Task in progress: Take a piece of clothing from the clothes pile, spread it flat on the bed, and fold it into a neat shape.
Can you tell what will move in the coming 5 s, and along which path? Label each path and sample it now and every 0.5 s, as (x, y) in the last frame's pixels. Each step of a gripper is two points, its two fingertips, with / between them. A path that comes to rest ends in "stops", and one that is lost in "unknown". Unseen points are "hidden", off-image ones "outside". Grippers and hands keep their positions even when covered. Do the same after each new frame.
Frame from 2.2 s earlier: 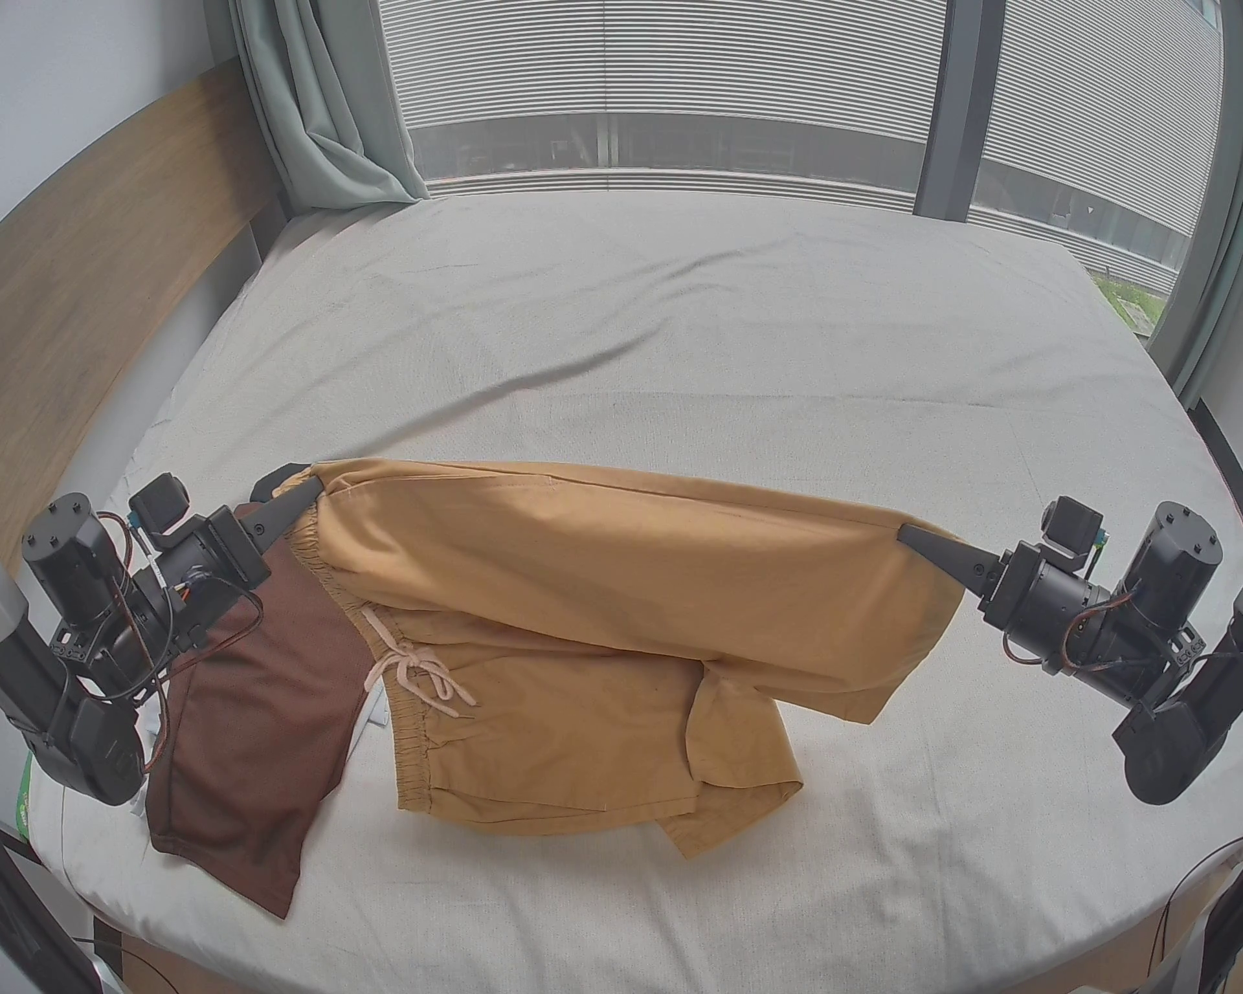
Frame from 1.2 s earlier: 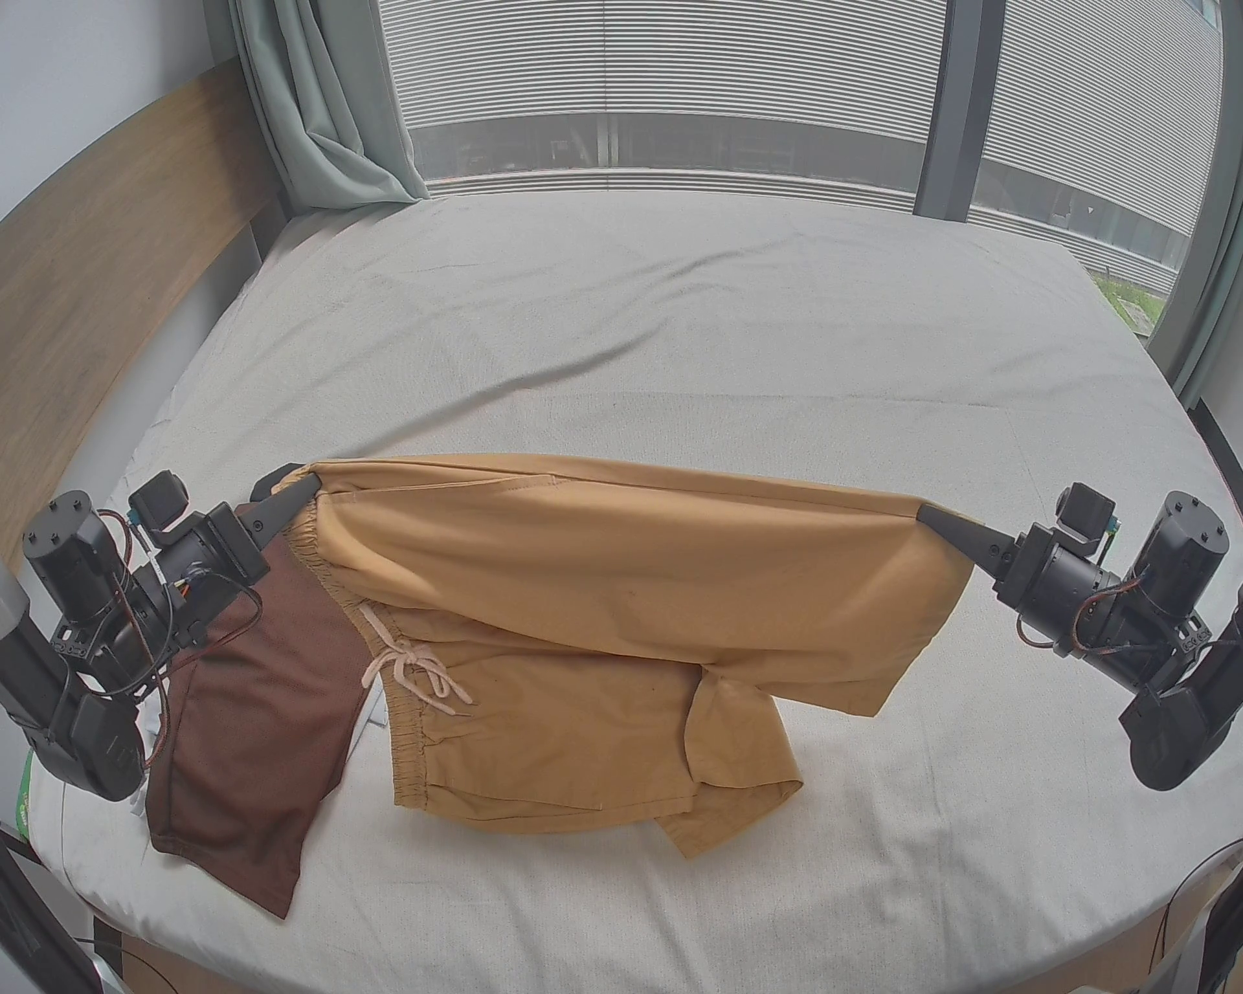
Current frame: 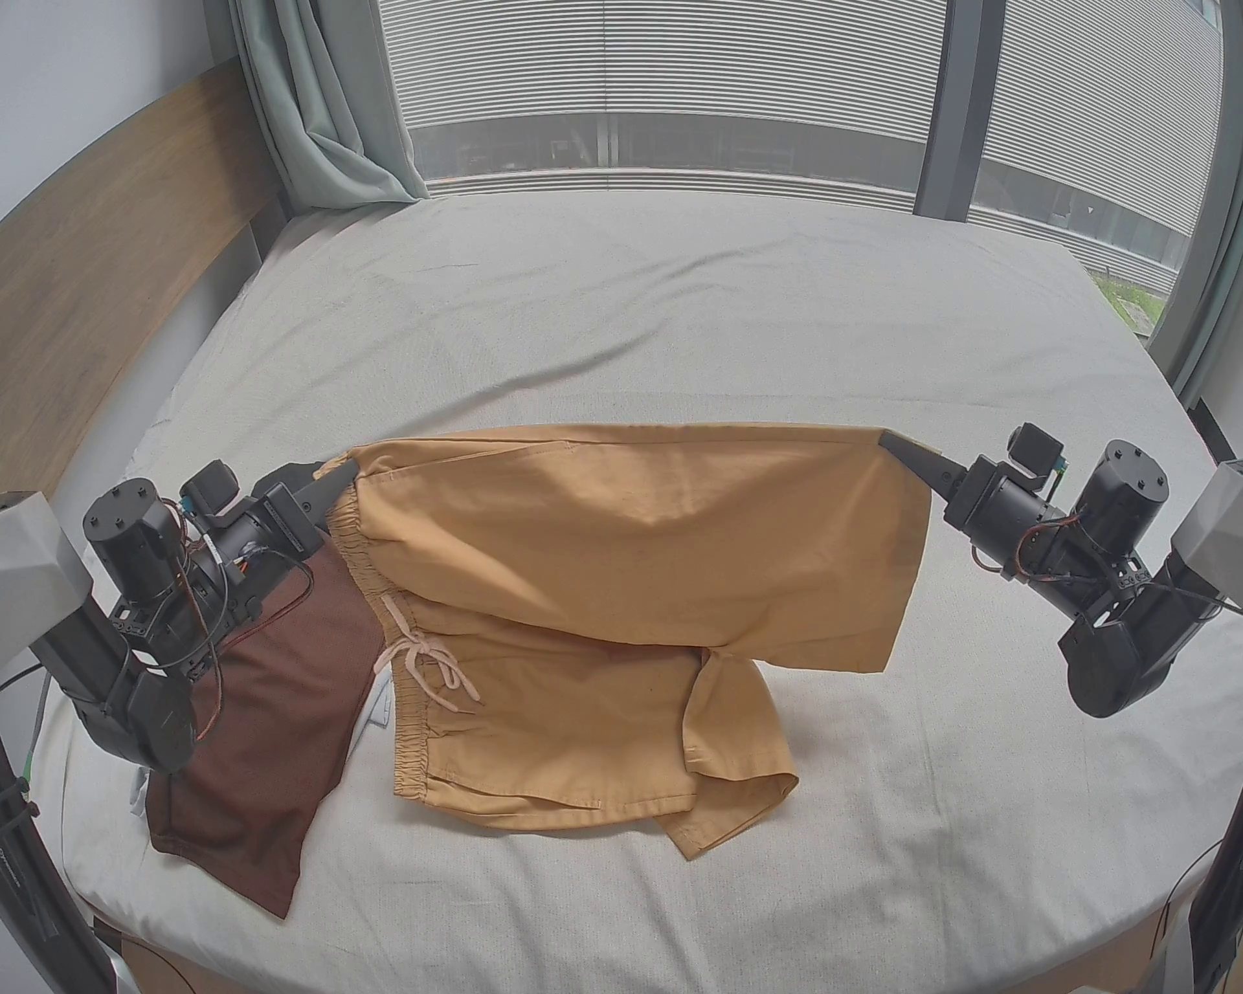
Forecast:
tan drawstring shorts: (616, 612) (614, 608) (614, 606) (614, 605) (614, 604) (614, 602) (602, 639) stops
robot's left gripper: (350, 471)/(353, 469) (366, 469)/(368, 467) (377, 470)/(379, 468) (386, 471)/(388, 469) (396, 467)/(398, 465) (401, 463)/(403, 461) (392, 485)/(420, 440) (392, 524)/(427, 479) (363, 557)/(415, 526) stops
robot's right gripper: (885, 435)/(886, 436) (863, 415)/(865, 416) (848, 407)/(850, 408) (838, 404)/(839, 404) (827, 399)/(829, 399) (820, 392)/(821, 392) (800, 390)/(830, 404) (775, 467)/(810, 479) (711, 620)/(757, 605) (665, 756)/(718, 720) (661, 786)/(715, 780)

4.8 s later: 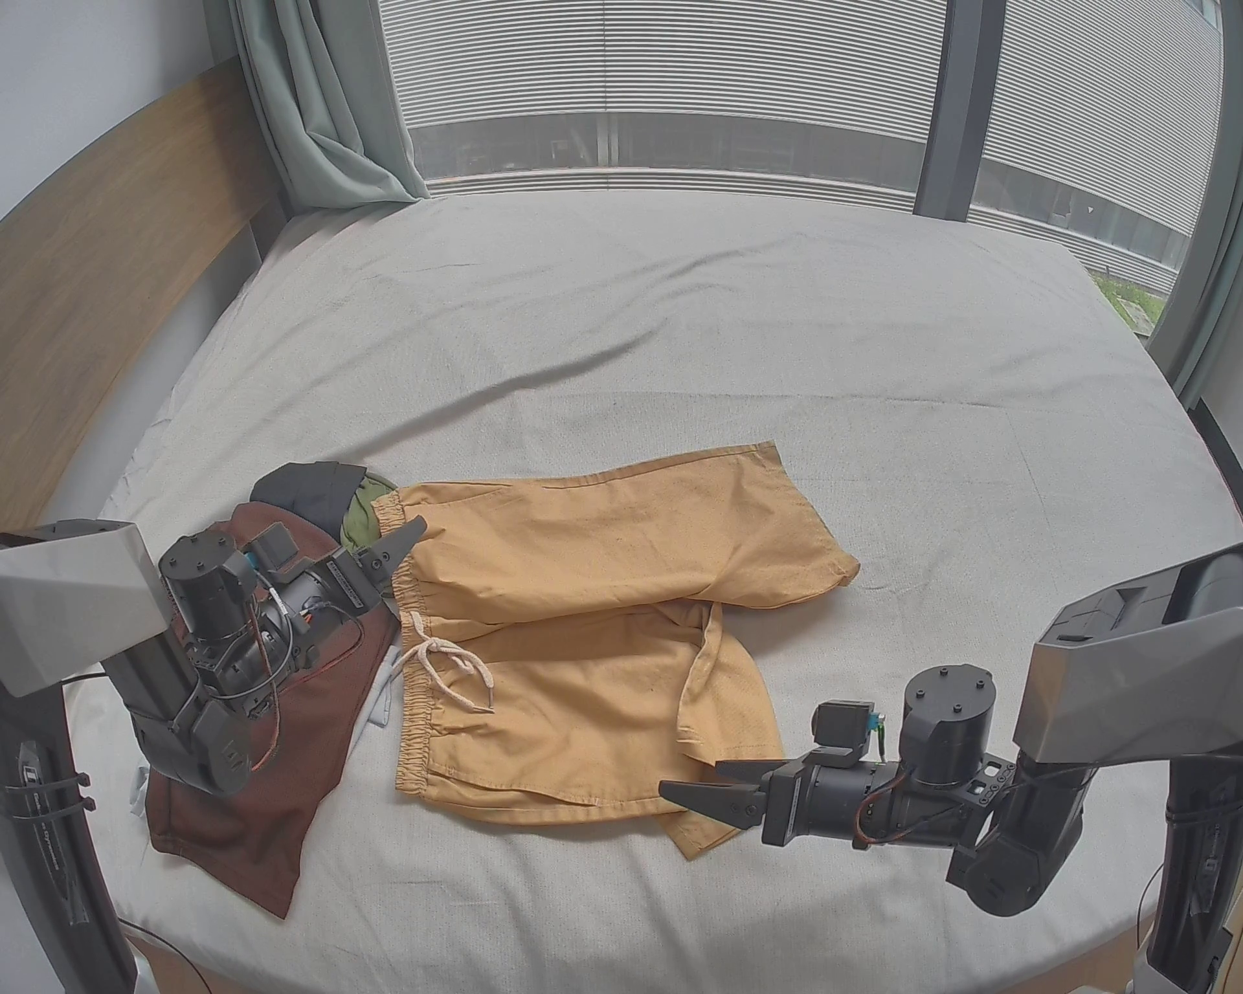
tan drawstring shorts: (602, 641) (602, 641) (602, 641) (602, 641) (602, 641) (608, 639) (622, 640) (633, 641) stops
robot's left gripper: (368, 553)/(423, 527) (367, 556)/(421, 529) (367, 556)/(421, 529) (369, 557)/(424, 531) (373, 561)/(428, 535) (375, 562)/(430, 536) (375, 562)/(430, 537) (376, 565)/(431, 539) (381, 573)/(435, 549) (386, 623)/(438, 620) (382, 673)/(429, 680)
robot's right gripper: (662, 782)/(717, 762) (660, 776)/(714, 782) (660, 735)/(714, 749) (671, 706)/(722, 732) (717, 709)/(720, 711) (794, 647)/(796, 650) (848, 586)/(850, 589) (843, 554)/(845, 557) (829, 534)/(864, 578) (819, 536)/(863, 570) (805, 573)/(852, 594)

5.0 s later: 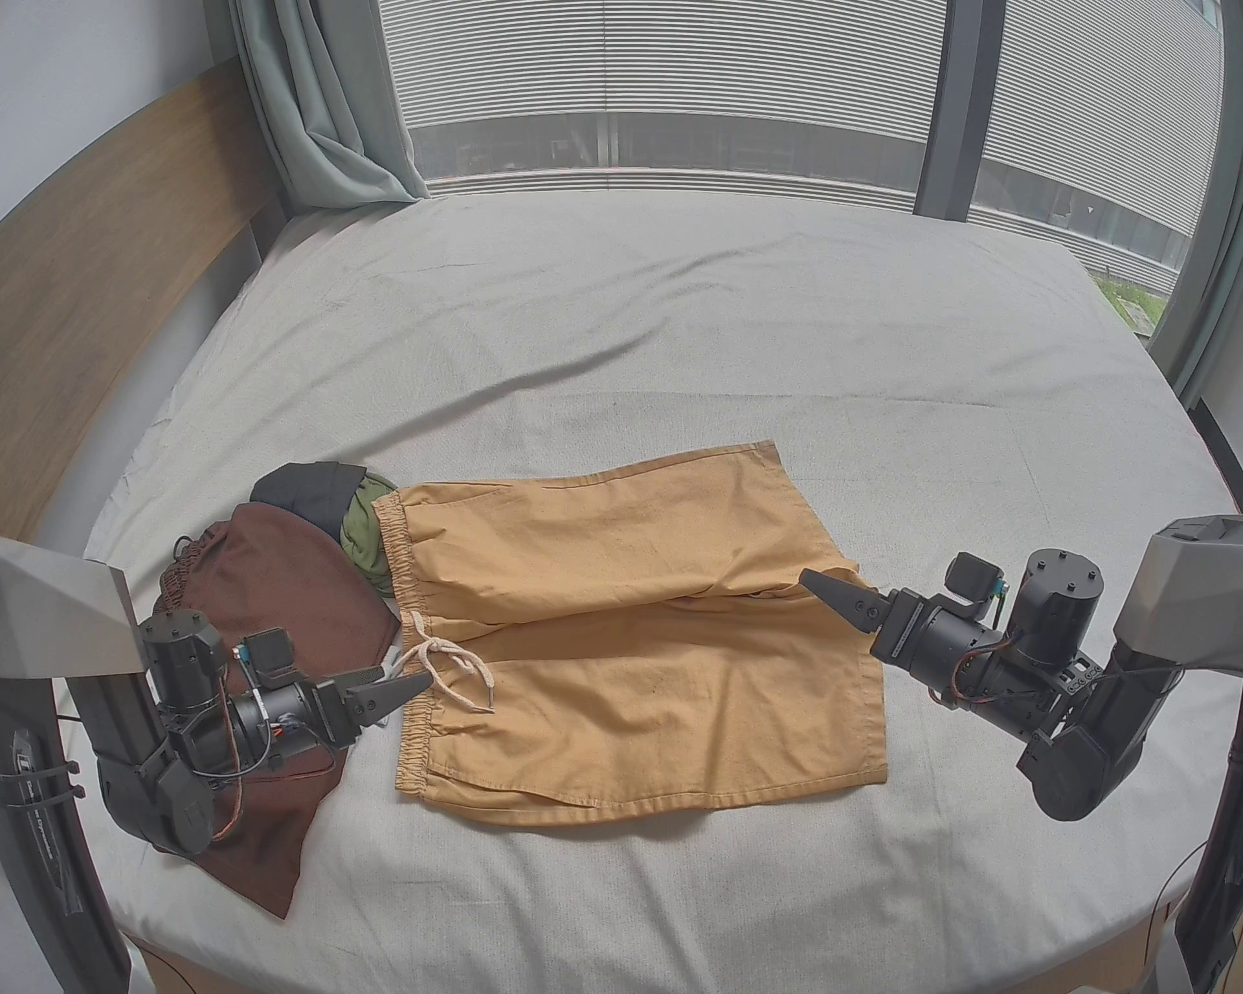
robot's left gripper: (382, 673)/(429, 680) (379, 718)/(425, 739) (387, 747)/(432, 770) (389, 757)/(434, 777) (402, 776)/(447, 792) (416, 779)/(446, 786) (430, 786)/(433, 787) stops
robot's right gripper: (805, 573)/(852, 594) (800, 580)/(848, 600) (796, 585)/(844, 605) (795, 586)/(843, 606) (795, 586)/(843, 606) (794, 592)/(843, 612) (806, 668)/(861, 662) (833, 725)/(889, 716) (843, 761)/(900, 748) (829, 783)/(876, 777) (834, 769)/(874, 767)

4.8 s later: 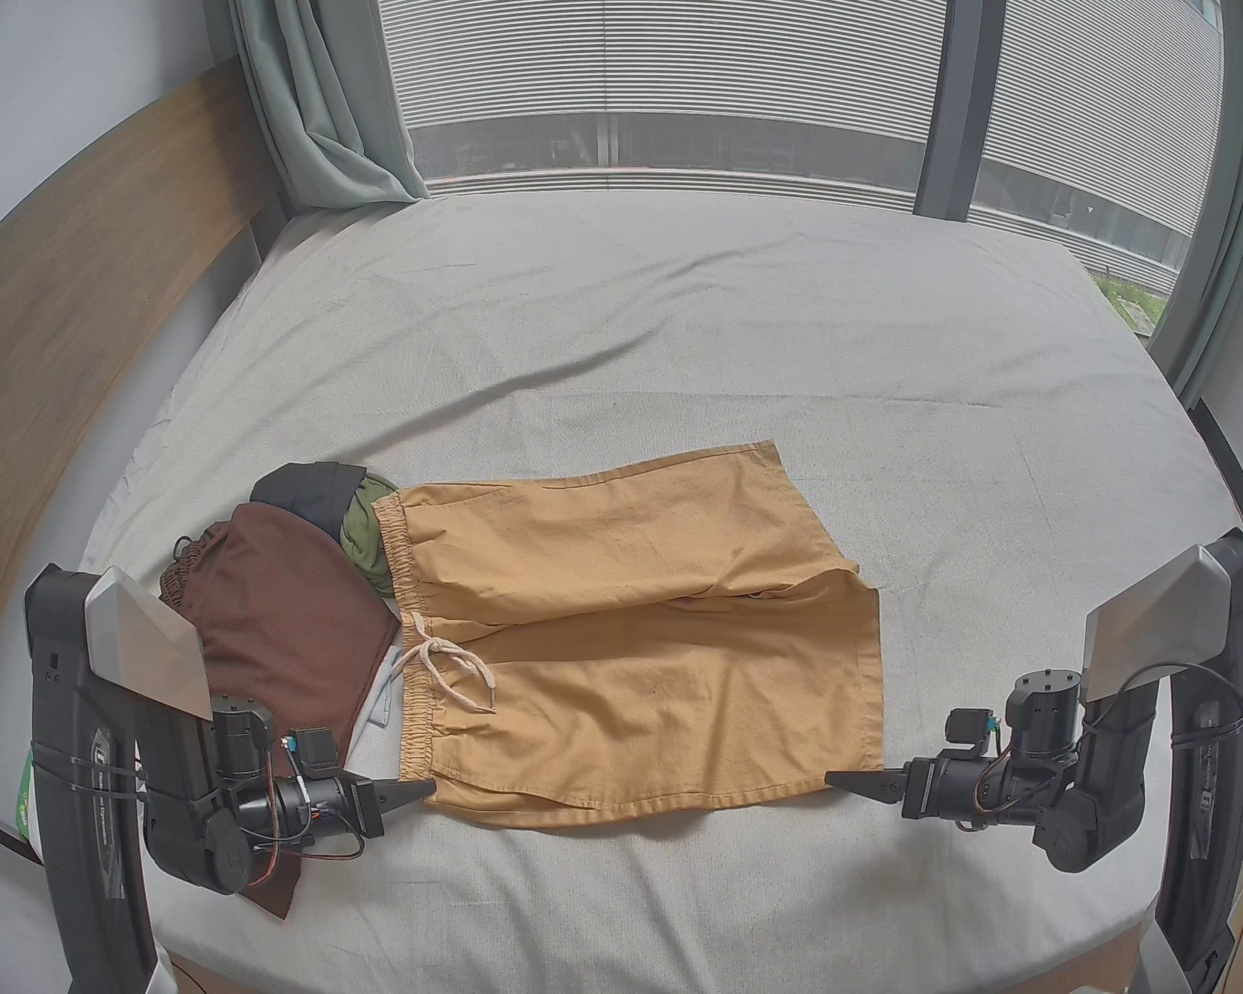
tan drawstring shorts: (633, 643) (633, 643) (633, 643) (633, 643) (633, 649) (633, 656) (631, 679) stops
robot's left gripper: (431, 787)/(435, 788) (432, 788)/(435, 789) (431, 787)/(435, 788) (430, 787)/(433, 788) (429, 787)/(433, 788) (413, 804)/(416, 805) (398, 827)/(401, 829) (397, 835)/(407, 845) (390, 829)/(425, 861) (407, 839)/(412, 842) (412, 835)/(415, 837)
robot's right gripper: (829, 774)/(872, 772) (843, 764)/(879, 761) (842, 757)/(878, 756) (851, 758)/(870, 758) (862, 762)/(864, 762) (865, 794)/(867, 793) (873, 838)/(875, 836) (874, 836)/(876, 835) (872, 833)/(874, 831) (871, 825)/(873, 823) (869, 818)/(871, 817)

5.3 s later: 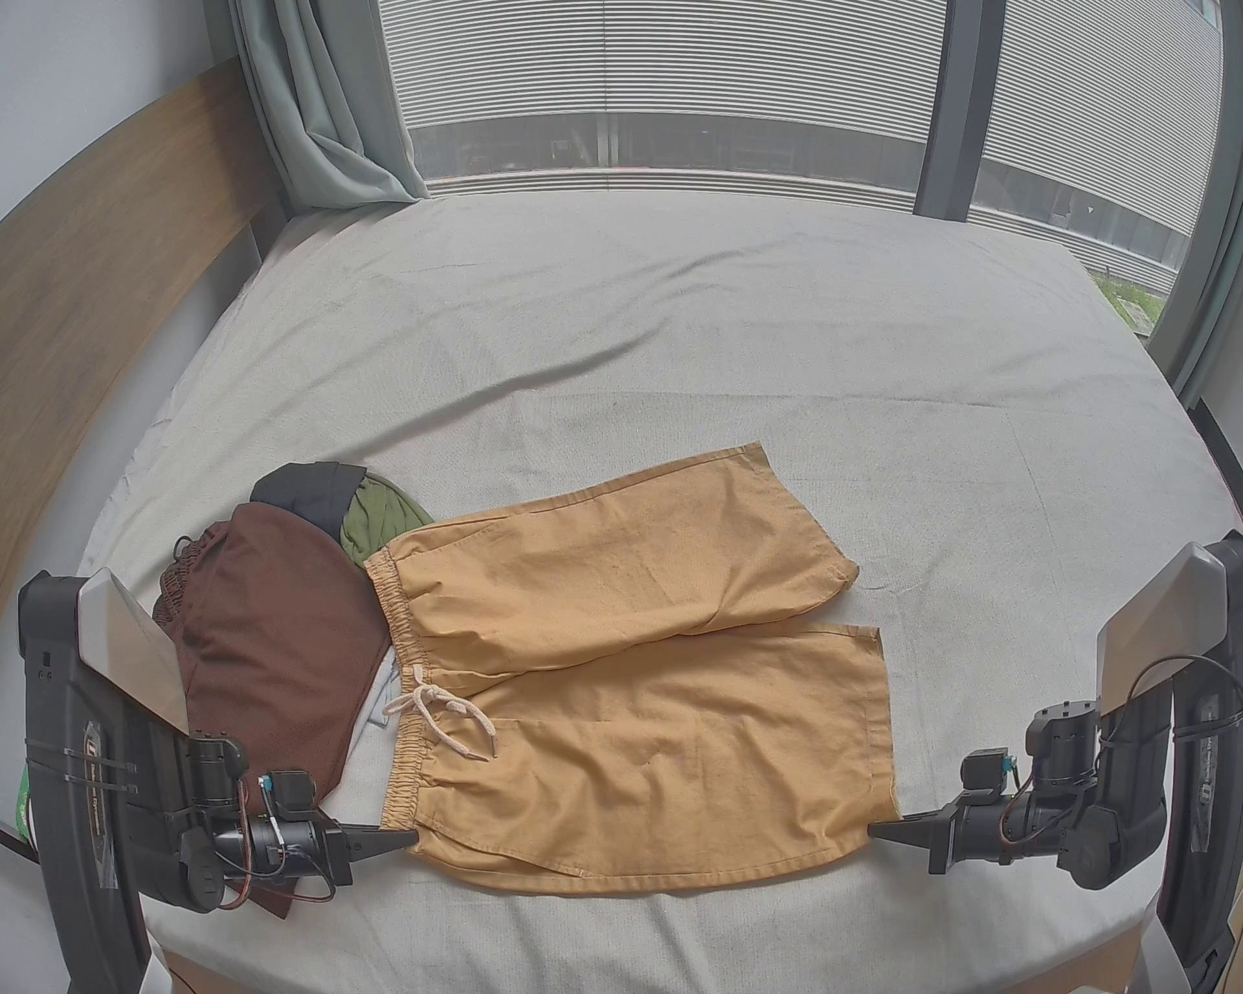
tan drawstring shorts: (631, 685) (631, 685) (631, 685) (631, 689) (633, 703) (633, 700) (632, 679) (628, 657) (625, 636) (624, 620) (628, 602)
robot's left gripper: (414, 836)/(416, 838) (414, 837)/(417, 839) (414, 837)/(417, 839) (407, 843)/(409, 844) (397, 869)/(399, 871) (398, 861)/(401, 863) (405, 783)/(407, 783) (401, 740)/(403, 740) (388, 694)/(390, 694) (385, 689)/(387, 689) (376, 673)/(377, 673)
robot's right gripper: (870, 826)/(874, 824) (847, 844)/(889, 815) (867, 832)/(869, 830) (870, 845)/(872, 844) (876, 865)/(878, 863) (875, 854)/(877, 852) (884, 767)/(886, 766) (891, 719)/(893, 718) (907, 678)/(909, 677) (919, 627)/(920, 625) (899, 520)/(900, 520)

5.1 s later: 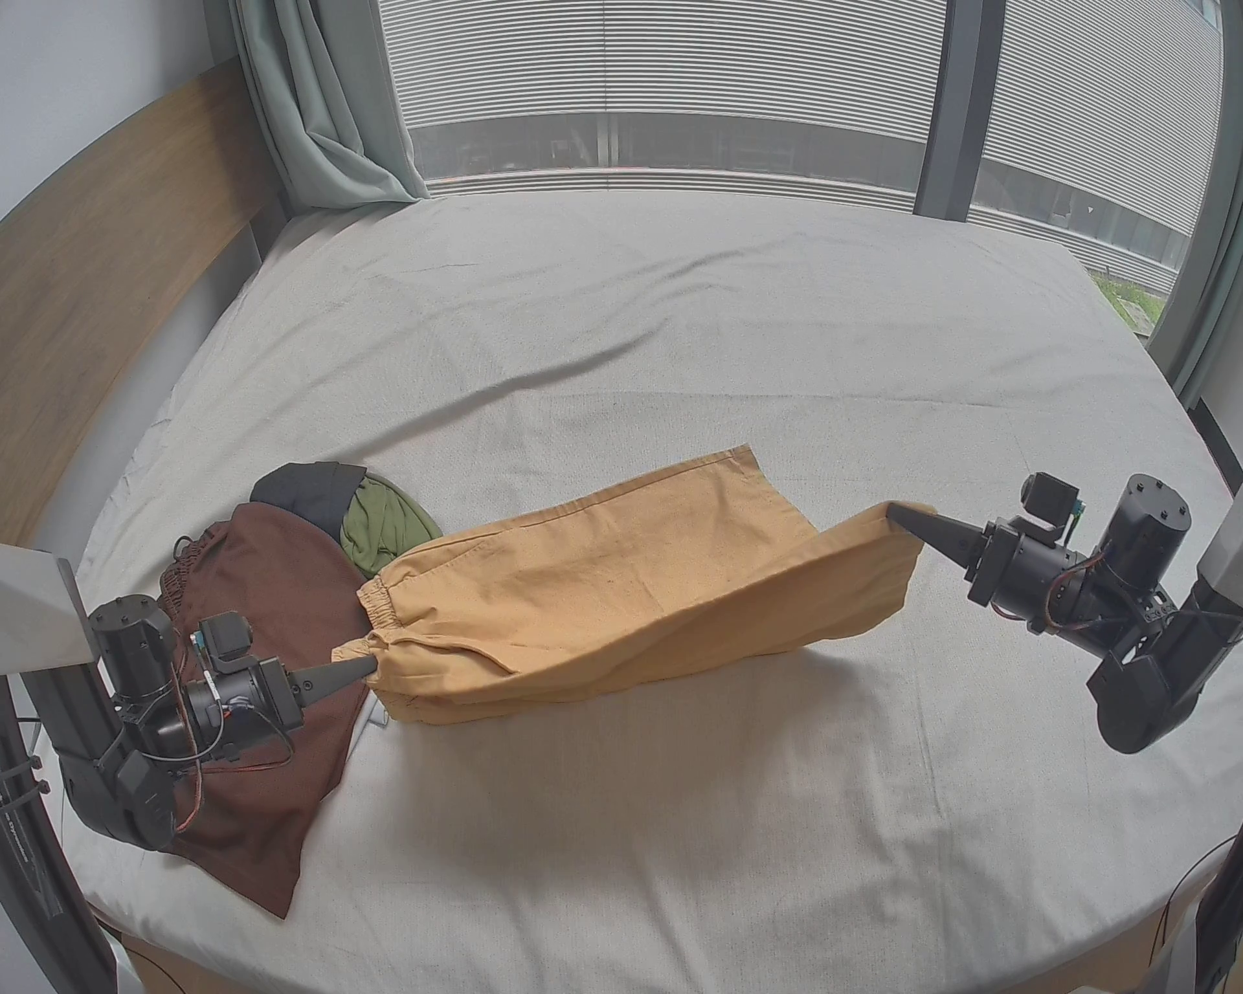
tan drawstring shorts: (629, 598) (633, 588) (633, 580) (632, 570) (627, 570) (616, 580) stops
robot's left gripper: (372, 665)/(374, 664) (364, 632)/(366, 630) (363, 625)/(365, 623) (366, 608)/(369, 606) (372, 601)/(374, 599) (364, 596)/(373, 584) (337, 589)/(364, 546) (342, 578)/(369, 536) (351, 578)/(406, 581) (356, 571)/(420, 623) (357, 573)/(419, 628)
robot's right gripper: (892, 507)/(893, 507) (858, 454)/(859, 455) (828, 426)/(830, 427) (793, 401)/(794, 402) (780, 410)/(782, 411) (769, 412)/(783, 421) (754, 431)/(788, 449) (748, 493)/(790, 503) (747, 543)/(797, 549) (751, 597)/(804, 603) (745, 627)/(798, 636)

